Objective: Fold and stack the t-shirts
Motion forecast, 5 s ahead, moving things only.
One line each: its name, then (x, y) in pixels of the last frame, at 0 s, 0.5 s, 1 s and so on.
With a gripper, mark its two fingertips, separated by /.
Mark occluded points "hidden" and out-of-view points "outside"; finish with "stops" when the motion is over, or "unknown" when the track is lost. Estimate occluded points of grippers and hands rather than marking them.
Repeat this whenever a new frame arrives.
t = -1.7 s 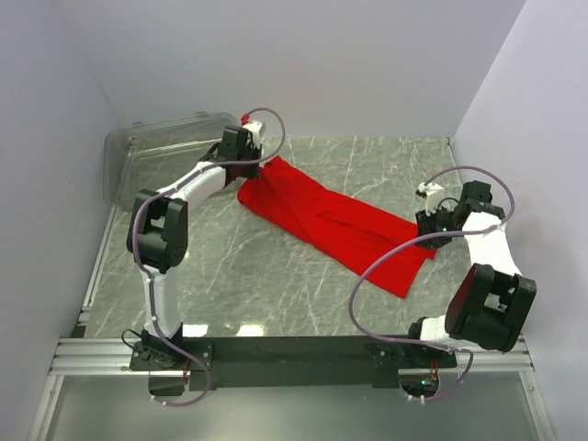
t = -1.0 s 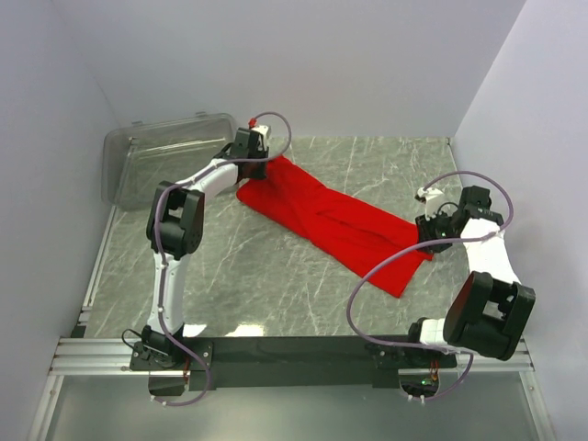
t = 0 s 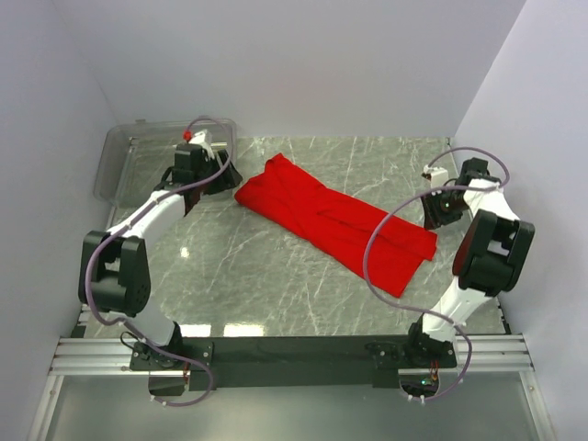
red t-shirt: (335, 223) (335, 223) (335, 223) (335, 226) (355, 241) (358, 244) (359, 244) (359, 239) (356, 234) stops
robot's left gripper: (223, 183)/(241, 178) (225, 202)/(243, 196) (229, 203)/(245, 196) (237, 208)/(253, 202) (265, 203)/(281, 199) (270, 208)/(286, 203) (273, 204)/(285, 200) (288, 186)/(293, 185) (283, 167)/(297, 161) (274, 171)/(292, 167) (292, 237)/(308, 235)
robot's right gripper: (425, 228)/(434, 225) (423, 236)/(431, 232) (424, 239)/(429, 236) (425, 252)/(425, 252) (440, 280)/(440, 280) (440, 264)/(449, 264) (432, 251)/(440, 250) (425, 248)/(433, 247) (411, 246)/(419, 244) (410, 257)/(417, 254) (408, 266)/(415, 263)

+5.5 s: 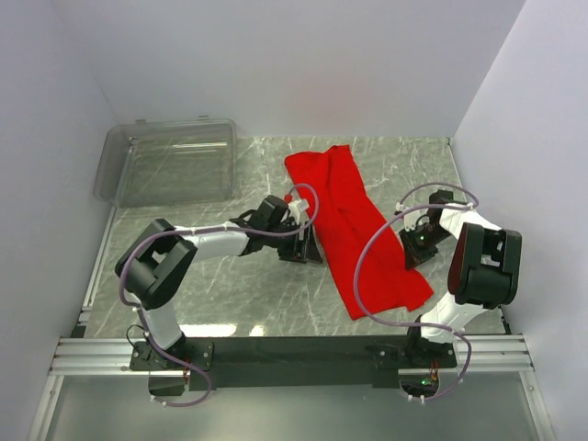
robot's left gripper: (307, 261)/(322, 261) (314, 279)/(328, 280) (320, 308)/(335, 311) (335, 313)/(349, 314) (339, 316)/(341, 316) (324, 312)/(324, 312) (316, 305)/(316, 305) (323, 310)/(323, 310) stops
robot's right gripper: (406, 268)/(407, 268) (393, 279)/(393, 278) (408, 258)/(420, 255) (404, 273)/(414, 268) (405, 282)/(415, 277) (406, 285)/(415, 279) (403, 296)/(409, 292) (399, 305)/(406, 302) (401, 307)/(415, 301) (399, 309)/(409, 304) (398, 305)/(398, 305)

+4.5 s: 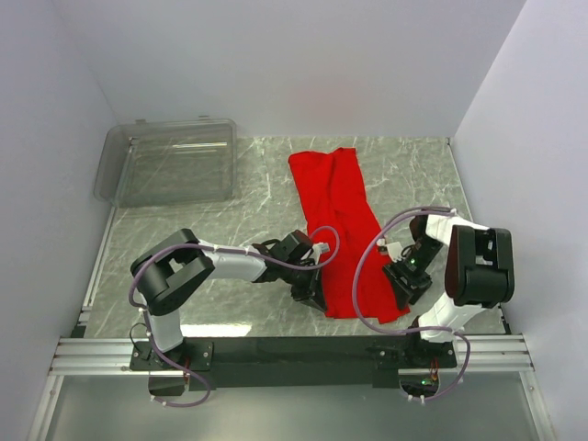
red t-shirt: (347, 236) (347, 236) (346, 234) (345, 224) (345, 226) (345, 229) stops
robot's left gripper: (326, 309)/(326, 309) (326, 309)/(326, 309) (324, 308)/(324, 308) (329, 284)/(329, 284) (330, 282)/(330, 282) (324, 293)/(324, 293) stops
robot's right gripper: (399, 309)/(409, 304) (399, 305)/(399, 305) (399, 283)/(399, 283) (397, 269)/(397, 269) (399, 276)/(399, 276) (398, 288)/(401, 287) (403, 283)/(412, 271) (408, 311)/(405, 286) (405, 315)/(395, 291) (405, 314)/(397, 297) (401, 309)/(398, 303)

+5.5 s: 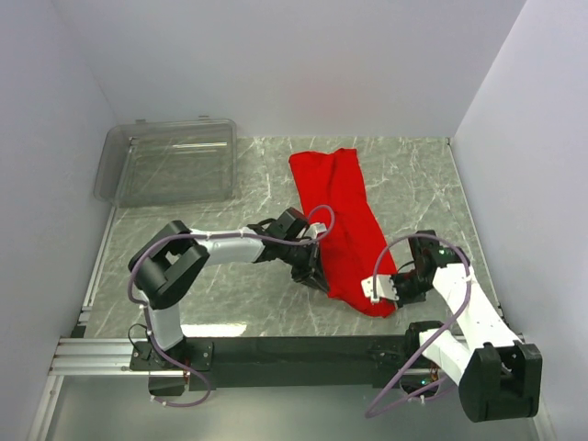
red t-shirt: (345, 232) (343, 227) (338, 218) (339, 211) (339, 210) (338, 208) (337, 206) stops
robot's left gripper: (329, 290)/(329, 290) (324, 279)/(324, 279) (325, 262)/(325, 262) (323, 242)/(323, 242) (316, 235)/(316, 235) (317, 222)/(317, 222) (311, 213)/(311, 213) (312, 208)/(312, 208) (307, 203)/(310, 200) (294, 186)/(302, 181) (279, 220)/(287, 216)
robot's right gripper: (397, 299)/(397, 299) (391, 292)/(391, 292) (384, 275)/(384, 275) (377, 255)/(377, 255) (376, 245)/(376, 245) (370, 223)/(370, 223) (368, 222)/(368, 222) (366, 218)/(366, 218) (359, 211)/(370, 204) (361, 189)/(374, 178) (334, 227)/(335, 223)

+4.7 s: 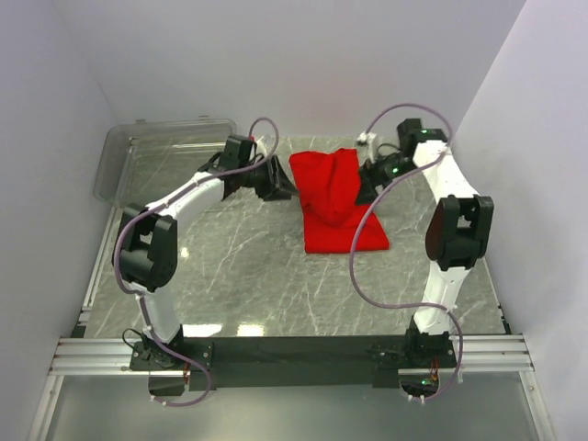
robot's left gripper: (291, 197)/(298, 193) (274, 216)/(281, 212) (266, 229)/(274, 225) (266, 229)/(274, 226) (272, 227)/(280, 223) (293, 213)/(302, 210) (295, 215)/(304, 213) (294, 213)/(303, 211) (301, 204)/(310, 202) (307, 205)/(309, 204) (303, 210)/(303, 210)
robot's right gripper: (354, 204)/(362, 190) (330, 234)/(331, 231) (335, 215)/(336, 214) (351, 181)/(357, 177) (359, 202)/(368, 195) (362, 203)/(366, 200) (368, 195)/(368, 195) (366, 191)/(373, 188) (376, 187)/(386, 183) (374, 196)/(382, 192) (373, 199)/(381, 196)

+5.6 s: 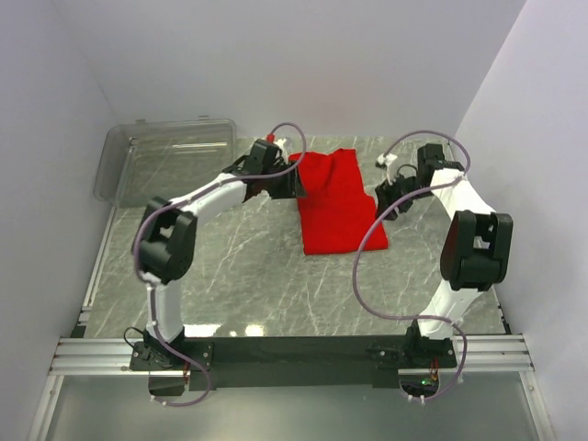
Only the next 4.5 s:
red t-shirt: (337, 202) (337, 202) (337, 202) (337, 202) (336, 202) (335, 202) (337, 207) (340, 215) stops
robot's left gripper: (295, 196)/(306, 195) (302, 245)/(312, 244) (301, 250)/(313, 249) (303, 256)/(315, 254) (304, 254)/(316, 252) (307, 253)/(310, 253) (308, 253)/(308, 253) (307, 254)/(307, 254) (303, 253)/(303, 253) (306, 208)/(306, 208)
robot's right gripper: (376, 218)/(385, 207) (384, 246)/(387, 227) (380, 252)/(381, 233) (381, 252)/(382, 234) (377, 255)/(377, 238) (376, 247)/(377, 242) (377, 249)/(377, 249) (380, 259)/(380, 259) (382, 248)/(382, 248) (374, 218)/(374, 218)

